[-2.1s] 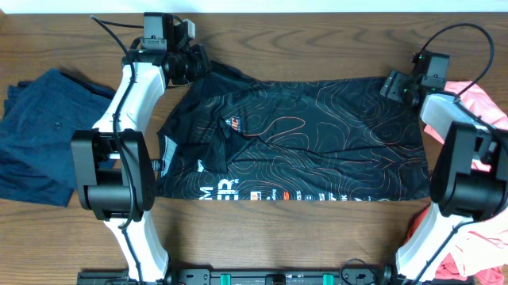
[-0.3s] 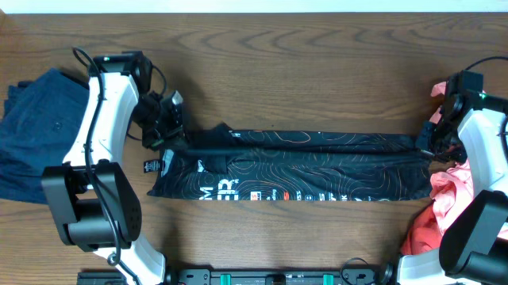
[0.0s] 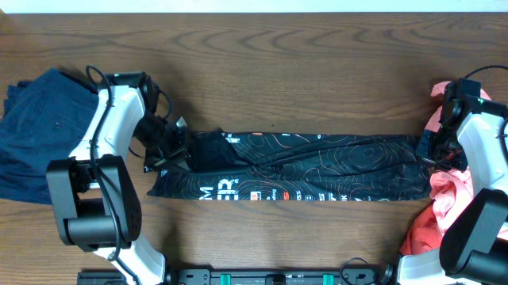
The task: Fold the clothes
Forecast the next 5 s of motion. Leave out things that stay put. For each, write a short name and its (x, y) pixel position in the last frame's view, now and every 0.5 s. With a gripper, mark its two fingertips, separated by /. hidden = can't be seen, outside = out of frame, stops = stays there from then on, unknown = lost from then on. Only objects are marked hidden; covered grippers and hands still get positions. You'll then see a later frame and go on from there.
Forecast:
robot's left gripper: (192, 173)/(193, 173) (173, 191)/(195, 182) (186, 164)/(206, 156) (191, 164)/(211, 156) (191, 164)/(211, 156) stops
robot's right gripper: (432, 166)/(435, 167) (424, 163)/(445, 171) (415, 164)/(447, 175) (405, 166)/(426, 173) (404, 164)/(429, 172) (401, 156)/(429, 163) (429, 179)/(466, 191) (421, 134)/(455, 142) (401, 147)/(430, 154) (398, 156)/(428, 164) (409, 166)/(411, 167)

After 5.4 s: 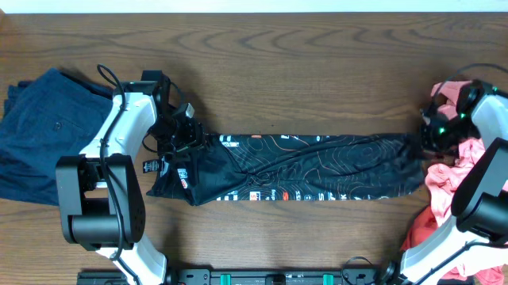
black printed jersey: (287, 168) (267, 167) (256, 168) (256, 168) (256, 168) (256, 168) (256, 168) (255, 168) (255, 168) (253, 168) (249, 168)
robot's left gripper: (191, 159)/(211, 151) (191, 159)/(211, 151) (191, 159)/(211, 151) (191, 159)/(211, 151) (191, 159)/(211, 151) (186, 165)/(207, 157) (158, 158)/(191, 151) (158, 164)/(188, 158) (180, 163)/(183, 162) (160, 168)/(181, 163) (148, 166)/(174, 161)
robot's right gripper: (411, 155)/(411, 155) (355, 150)/(355, 150) (284, 157)/(306, 155) (295, 155)/(322, 151) (304, 172)/(314, 170) (276, 189)/(292, 184) (296, 172)/(320, 166) (309, 170)/(334, 166) (330, 170)/(355, 168) (340, 163)/(368, 163) (339, 163)/(369, 163)

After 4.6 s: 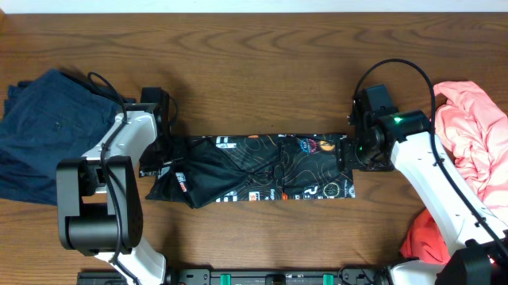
black printed jersey: (252, 169) (248, 168) (248, 166) (249, 168) (251, 169) (256, 169) (261, 169) (268, 168) stops
robot's left gripper: (157, 168)/(179, 163) (145, 166)/(174, 160) (149, 164)/(178, 155) (169, 156)/(171, 155) (160, 161)/(161, 160) (192, 143)/(193, 142) (270, 154)/(271, 154) (299, 152)/(321, 156) (222, 131)/(248, 126) (211, 140)/(237, 133) (211, 140)/(237, 133)
robot's right gripper: (340, 163)/(368, 163) (339, 163)/(369, 163) (340, 164)/(370, 164) (341, 165)/(370, 165) (341, 166)/(371, 166) (359, 162)/(389, 165) (361, 162)/(391, 166) (361, 164)/(391, 167) (328, 164)/(353, 161) (300, 158)/(322, 154) (306, 131)/(308, 131)

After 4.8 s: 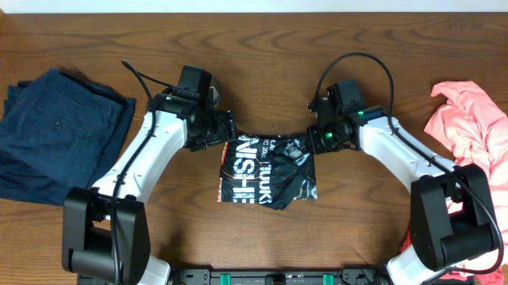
black printed jersey: (268, 170) (271, 165) (272, 164) (272, 164) (279, 162) (287, 165) (287, 165) (280, 162) (211, 124) (96, 100) (64, 114)
robot's left gripper: (211, 140)/(237, 133) (211, 141)/(237, 134) (211, 142)/(237, 135) (211, 142)/(237, 135) (211, 142)/(237, 135) (210, 142)/(238, 135) (219, 147)/(249, 141) (254, 151)/(264, 151) (186, 108)/(187, 108) (43, 98)/(45, 96) (6, 140)/(30, 109)
robot's right gripper: (307, 143)/(307, 143) (309, 132)/(329, 129) (285, 160)/(307, 151) (293, 170)/(297, 169) (306, 140)/(308, 139) (317, 173)/(335, 170) (322, 162)/(355, 159) (333, 152)/(372, 153) stops

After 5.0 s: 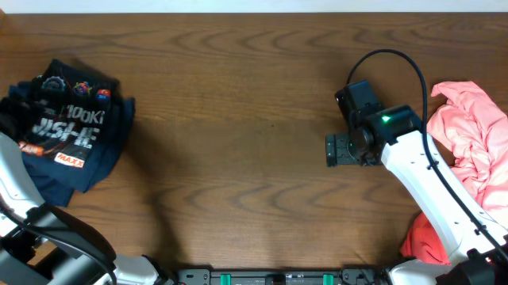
robot's left gripper: (6, 140)/(30, 109) (60, 106)/(89, 81) (160, 158)/(198, 149) (155, 157)/(196, 156) (148, 188)/(192, 195) (150, 199)/(193, 205) (150, 199)/(193, 205) (150, 199)/(193, 206) (150, 199)/(193, 206) (149, 202)/(192, 208) (150, 181)/(192, 184)
robot's right gripper: (334, 155)/(373, 155) (318, 119)/(357, 122) (353, 157)/(392, 166) (367, 151)/(410, 156) (389, 181)/(438, 185) (386, 199)/(433, 204) (377, 172)/(423, 171) (367, 160)/(412, 157) stops

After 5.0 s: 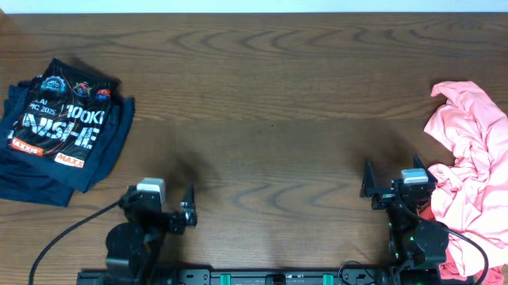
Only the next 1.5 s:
robot's left gripper: (150, 181)/(192, 184) (151, 161)/(192, 163) stops

